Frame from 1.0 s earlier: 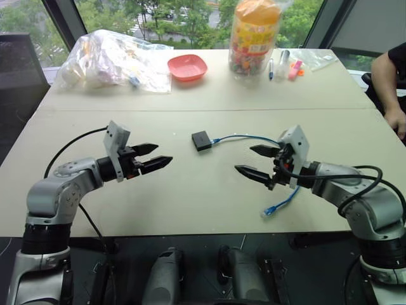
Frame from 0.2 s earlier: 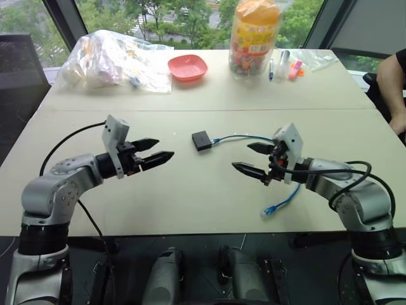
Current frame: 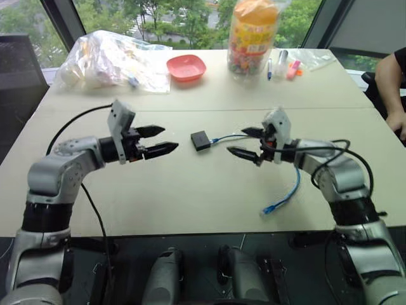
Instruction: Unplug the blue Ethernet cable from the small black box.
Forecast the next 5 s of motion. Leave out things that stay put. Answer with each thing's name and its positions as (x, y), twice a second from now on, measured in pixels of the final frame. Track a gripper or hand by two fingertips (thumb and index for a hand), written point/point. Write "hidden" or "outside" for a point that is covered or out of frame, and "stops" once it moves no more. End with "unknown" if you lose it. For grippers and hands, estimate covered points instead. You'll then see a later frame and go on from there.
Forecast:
small black box: (202, 141) (196, 141) (190, 140) (192, 108) (191, 97) (193, 97) (192, 96) (196, 91) (195, 91) (185, 90) (192, 101)
blue Ethernet cable: (281, 147) (277, 146) (272, 147) (273, 142) (272, 138) (274, 137) (280, 130) (281, 124) (294, 119) (294, 120) (323, 123)
left gripper: (179, 144)/(166, 129) (169, 154)/(155, 138) (166, 150)/(150, 135) (175, 103)/(167, 99) (190, 95)/(185, 93) (193, 94)/(191, 93) (193, 93)/(191, 92) (197, 87)/(195, 88) (196, 87)/(194, 88) (185, 86)/(183, 87) (192, 100)/(190, 97)
right gripper: (226, 148)/(241, 130) (206, 148)/(216, 130) (200, 149)/(203, 144) (205, 115)/(206, 111) (207, 103)/(207, 100) (207, 104)/(208, 102) (203, 103)/(205, 105) (207, 95)/(209, 97) (209, 91)/(210, 95) (219, 88)/(220, 91) (260, 85)/(263, 83)
human hand on the left: (405, 128)/(402, 140) (393, 116)/(387, 126) (386, 118)/(381, 129) (395, 121)/(390, 134) (399, 123)/(393, 136) (400, 125)/(395, 138) (404, 133)/(403, 145) (405, 135)/(405, 146) (405, 132)/(404, 142) (397, 113)/(376, 113) (384, 110)/(370, 106)

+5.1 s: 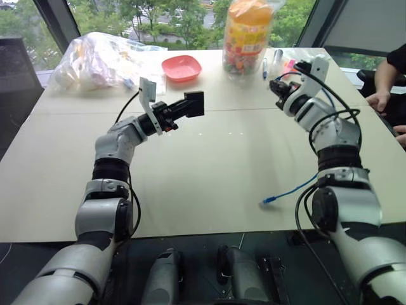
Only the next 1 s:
small black box: (194, 104) (215, 113) (212, 132)
blue Ethernet cable: (330, 124) (324, 151) (325, 149)
left gripper: (195, 104)/(192, 100) (217, 117)/(214, 110) (216, 133)/(211, 125)
right gripper: (270, 84)/(273, 81) (265, 116)/(282, 116) (233, 121)/(254, 114)

